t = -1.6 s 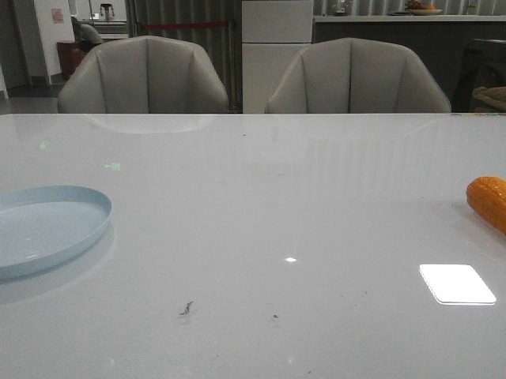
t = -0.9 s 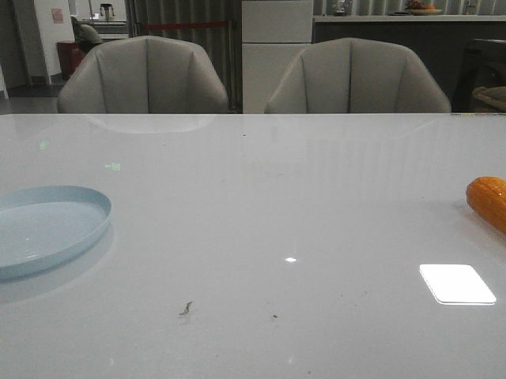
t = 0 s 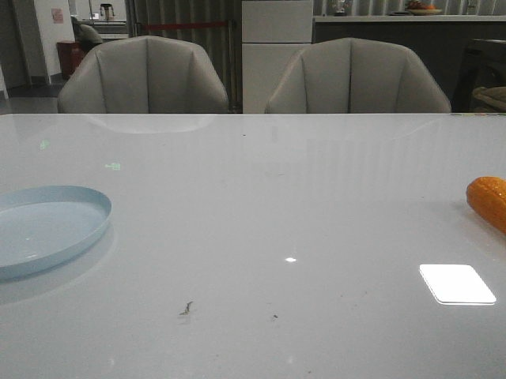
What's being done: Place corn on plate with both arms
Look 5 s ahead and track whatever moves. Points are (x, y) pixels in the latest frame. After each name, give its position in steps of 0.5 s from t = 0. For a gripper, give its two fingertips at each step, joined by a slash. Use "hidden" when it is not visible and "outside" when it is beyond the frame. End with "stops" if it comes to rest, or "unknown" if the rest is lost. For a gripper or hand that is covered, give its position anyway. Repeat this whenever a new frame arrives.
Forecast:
light blue plate: (22, 231) (22, 231) (22, 231) (22, 231) (22, 231) (23, 231) (25, 231) (92, 159) (197, 110) (272, 150) (271, 200)
robot's left gripper: outside outside outside outside outside outside outside (20, 135)/(29, 130) (139, 117)/(146, 112) (206, 184)/(214, 180) (199, 235)/(209, 231)

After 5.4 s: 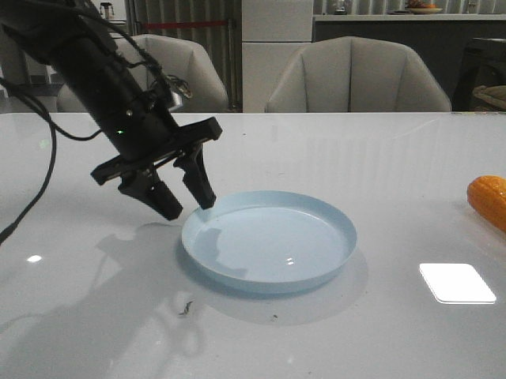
orange corn cob: (504, 209) (504, 209) (504, 209) (504, 209) (504, 209) (504, 209) (496, 192) (472, 149) (324, 155) (284, 206) (280, 215)
robot's left gripper: (185, 221)/(213, 212) (100, 41)/(127, 39) outside outside outside outside outside outside outside outside outside
robot's right gripper: outside outside outside outside (500, 141)/outside (488, 207)/outside (484, 225)/outside (442, 159)/(477, 161) (297, 165)/(329, 161) (255, 224)/(288, 215) (249, 208)/(294, 198)

